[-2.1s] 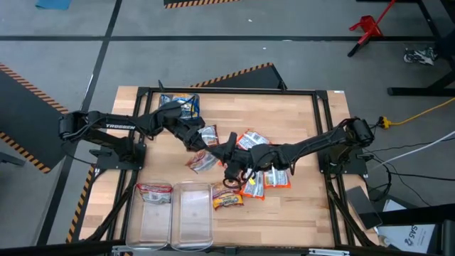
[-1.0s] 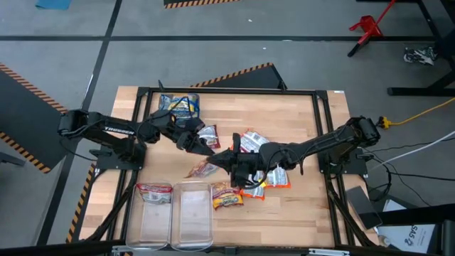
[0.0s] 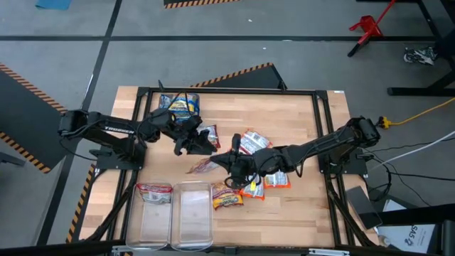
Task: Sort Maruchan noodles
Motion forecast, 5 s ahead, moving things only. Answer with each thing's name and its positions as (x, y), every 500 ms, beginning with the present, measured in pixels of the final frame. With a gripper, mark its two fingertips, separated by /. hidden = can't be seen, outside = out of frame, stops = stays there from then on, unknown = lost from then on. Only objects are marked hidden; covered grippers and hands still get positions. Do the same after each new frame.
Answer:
dark red noodle packet: (205, 166) (208, 162) (209, 160) (209, 159) (209, 160) (209, 161) (209, 162) (207, 159) (199, 160) (184, 179) (168, 198)
robot's left gripper: (216, 151)/(211, 153) (216, 153)/(215, 156) (205, 152)/(208, 156) (203, 150)/(207, 154) (203, 155)/(207, 159) (203, 159)/(207, 163) (205, 161)/(209, 164) (209, 157)/(212, 160) (207, 138)/(208, 140) (195, 123)/(195, 126) (193, 132)/(193, 136)
robot's right gripper: (210, 158)/(210, 158) (217, 153)/(217, 152) (228, 169)/(224, 156) (219, 173)/(214, 160) (219, 170)/(214, 158) (219, 169)/(214, 158) (218, 161)/(215, 153) (217, 156)/(215, 152) (208, 157)/(207, 152) (185, 179)/(184, 173) (167, 201)/(164, 196)

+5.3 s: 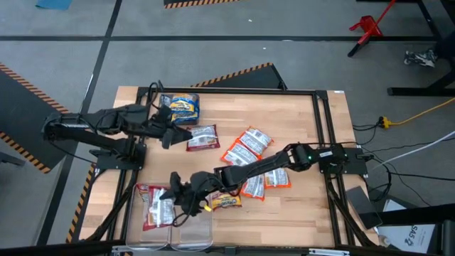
dark red noodle packet: (159, 209) (161, 207) (153, 222) (150, 227) stops
dark red noodle packet: (203, 138) (203, 138) (203, 138) (203, 138) (203, 138) (203, 138) (203, 138) (203, 143) (203, 148) (202, 151) (202, 153)
robot's left gripper: (192, 134)/(193, 137) (190, 134)/(192, 138) (188, 135)/(191, 138) (181, 143)/(185, 146) (174, 126)/(179, 128) (171, 130)/(178, 131) (179, 137)/(185, 138) stops
robot's right gripper: (165, 204)/(162, 199) (164, 201)/(160, 197) (164, 189)/(158, 181) (175, 176)/(169, 165) (208, 152)/(204, 139) (216, 135)/(216, 125) (212, 139)/(211, 128) (212, 147)/(210, 136) (211, 151)/(209, 140) (209, 146)/(212, 135) (208, 148)/(210, 139)

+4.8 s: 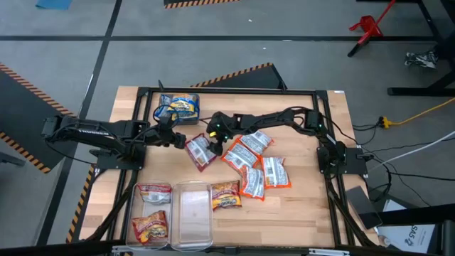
dark red noodle packet: (201, 152) (202, 153) (202, 153) (202, 153) (202, 153) (202, 153) (202, 152) (203, 150) (203, 142) (204, 134) (204, 128)
robot's left gripper: (181, 138)/(187, 139) (181, 139)/(187, 140) (182, 141)/(188, 143) (182, 137)/(188, 139) (181, 142)/(186, 143) (183, 141)/(188, 143) (183, 139)/(189, 141) (183, 139)/(189, 140) (184, 139)/(189, 141) (184, 136)/(190, 138) (189, 134)/(194, 137)
robot's right gripper: (208, 147)/(210, 137) (206, 147)/(207, 137) (203, 145)/(202, 135) (193, 135)/(194, 123) (200, 133)/(202, 124) (202, 134)/(205, 124) (201, 140)/(204, 131) (203, 137)/(203, 137) (200, 131)/(200, 131) (199, 131)/(199, 131) (203, 120)/(203, 120)

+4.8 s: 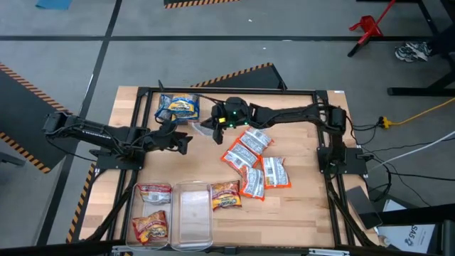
dark red noodle packet: (204, 129) (205, 126) (206, 123) (206, 123) (206, 126) (205, 127) (206, 128) (208, 130) (207, 138) (197, 165) (174, 181)
robot's left gripper: (188, 134)/(193, 138) (192, 129)/(196, 133) (197, 126)/(200, 130) (199, 127)/(202, 133) (203, 128)/(205, 135) (205, 129)/(206, 137) (208, 129)/(209, 138) (210, 130)/(210, 134) (210, 138)/(210, 140) (196, 175)/(195, 175) (169, 190)/(170, 191)
robot's right gripper: (201, 125)/(201, 125) (204, 117)/(204, 117) (205, 116)/(205, 116) (207, 114)/(207, 114) (207, 121)/(207, 121) (206, 122)/(206, 122) (206, 121)/(206, 121) (207, 123)/(207, 123) (221, 121)/(219, 111) (243, 105)/(244, 91) (240, 109)/(242, 95)

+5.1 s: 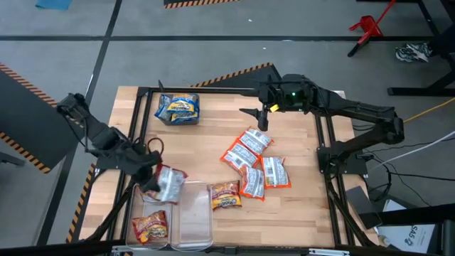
dark red noodle packet: (168, 183) (159, 193) (148, 195) (148, 195) (148, 195) (148, 197) (147, 199) stops
dark red noodle packet: (154, 193) hidden (154, 193) (154, 193) (154, 193) (151, 192) (148, 191) (146, 190) stops
robot's left gripper: (160, 190)/(161, 191) (150, 196)/(151, 198) (138, 198)/(139, 200) (139, 196)/(140, 198) (138, 194)/(139, 196) (130, 196)/(131, 198) (134, 194)/(135, 197) (139, 191)/(139, 197) (142, 190)/(143, 197) (166, 175)/(167, 181) (180, 161)/(181, 168)
robot's right gripper: (240, 109)/(241, 96) (237, 112)/(239, 99) (237, 113)/(239, 100) (237, 112)/(238, 99) (237, 113)/(238, 100) (236, 113)/(238, 100) (233, 116)/(234, 103) (233, 122)/(233, 108) (243, 126)/(243, 111) (246, 131)/(248, 118) (254, 136)/(260, 124)

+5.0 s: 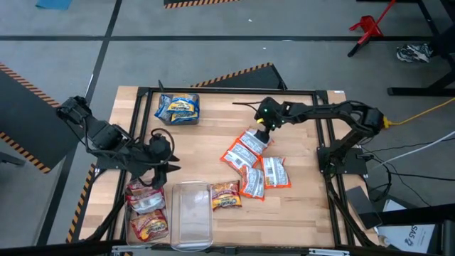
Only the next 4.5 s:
orange noodle packet: (255, 141) (254, 139) (251, 134) (248, 129) (247, 127) (247, 126) (247, 123) (246, 122) (226, 148) (205, 173)
robot's left gripper: (180, 161)/(181, 168) (181, 157)/(182, 164) (182, 151)/(184, 158) (182, 146)/(184, 153) (182, 144)/(184, 151) (182, 142)/(184, 149) (182, 142)/(184, 149) (182, 142)/(185, 149) (181, 136)/(184, 143) (180, 131)/(184, 137)
robot's right gripper: (254, 136)/(260, 124) (253, 137)/(258, 128) (254, 129)/(255, 129) (240, 116)/(240, 115) (238, 117)/(239, 115) (246, 139)/(249, 124) (247, 133)/(249, 122) (246, 127)/(246, 126) (230, 132)/(230, 132) (208, 170)/(208, 169)

